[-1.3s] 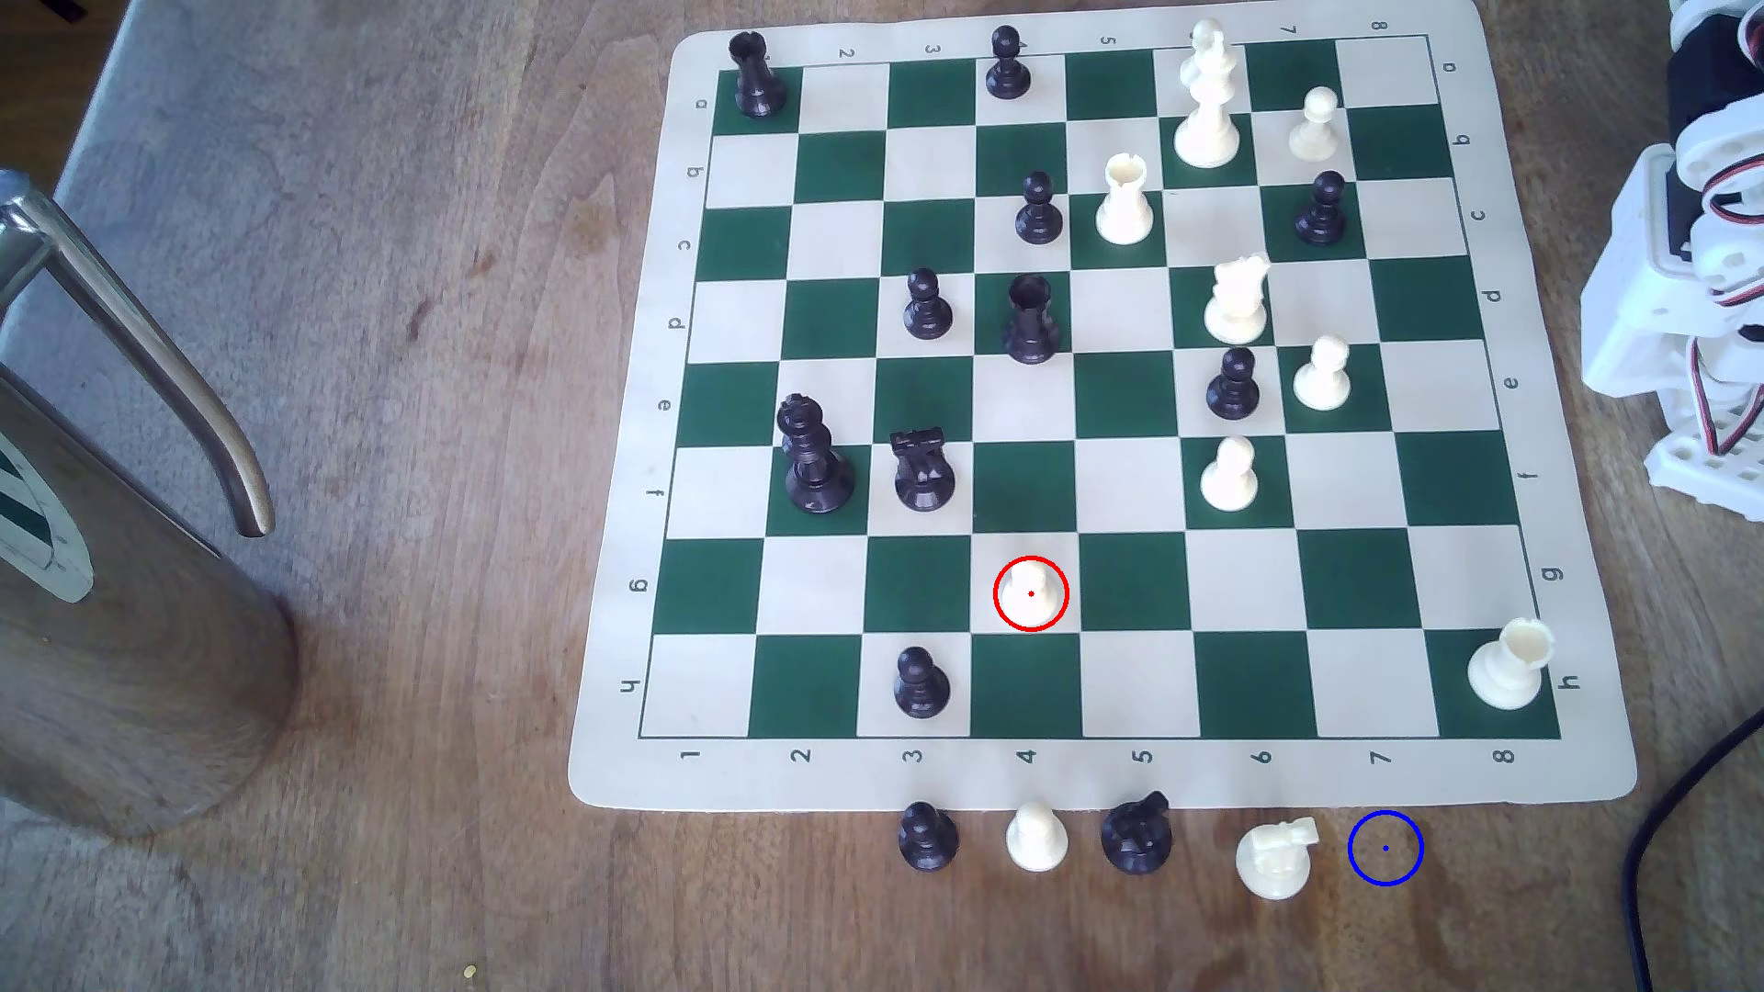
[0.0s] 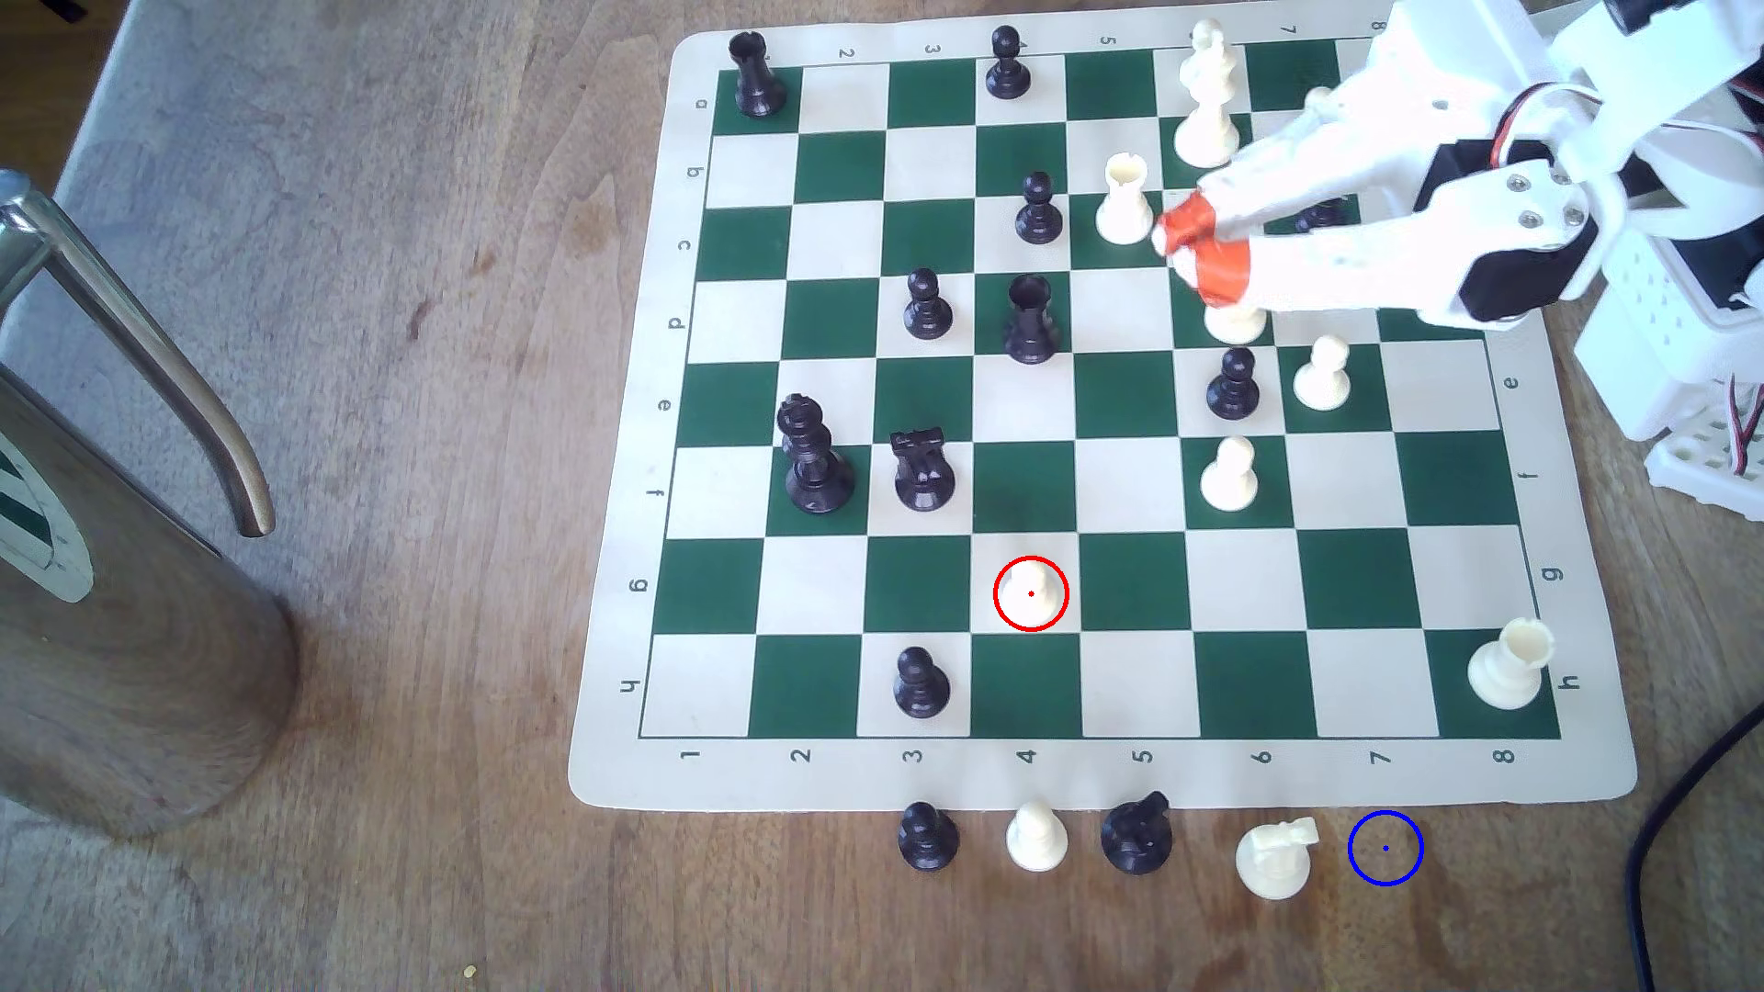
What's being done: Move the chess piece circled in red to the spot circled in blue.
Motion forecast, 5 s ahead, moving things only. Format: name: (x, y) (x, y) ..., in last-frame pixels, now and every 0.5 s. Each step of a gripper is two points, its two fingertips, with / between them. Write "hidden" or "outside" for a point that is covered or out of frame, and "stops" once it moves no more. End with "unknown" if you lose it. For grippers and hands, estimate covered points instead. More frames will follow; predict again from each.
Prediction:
white pawn: (1031, 590) (1031, 590) (1031, 590) (1031, 590) (1031, 590) (1031, 590) (1031, 590) (1031, 590) (1031, 590) (1031, 577) (1179, 569)
gripper: (1171, 240)/(1174, 247) (1122, 312)/(1131, 335) (1080, 399)/(1086, 442) (1040, 507)/(1037, 547) (1016, 545)/(1013, 598) (1019, 537)/(1014, 592) (1023, 555)/(1019, 602) (1029, 568)/(1026, 611) (1017, 572)/(1013, 617) (1017, 569)/(1016, 579) (1120, 516)/(1120, 526)

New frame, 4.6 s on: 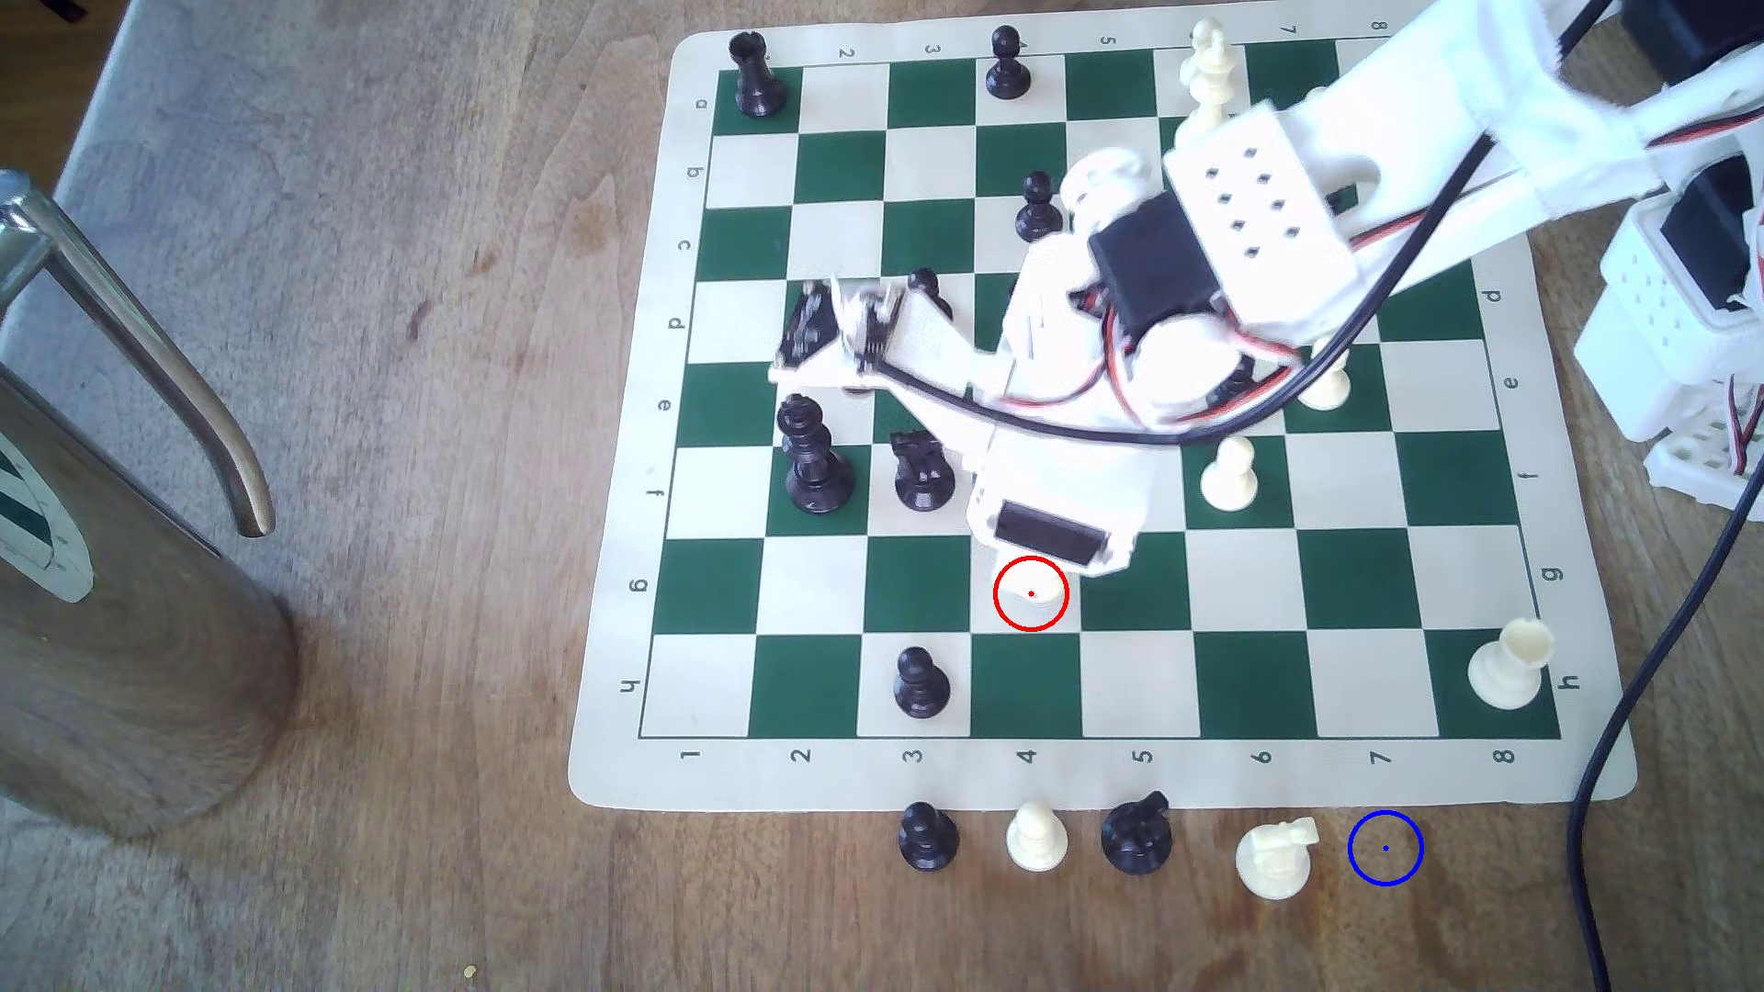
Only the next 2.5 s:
white pawn: (1031, 565) (1216, 570) (1436, 769) (1389, 838) stops
gripper: (1011, 562)/(1010, 571) (1192, 557)/(1194, 568) (1405, 784)/(1414, 796) (1363, 856)/(1370, 867) (1351, 847)/(1358, 857) (1349, 850)/(1378, 894)

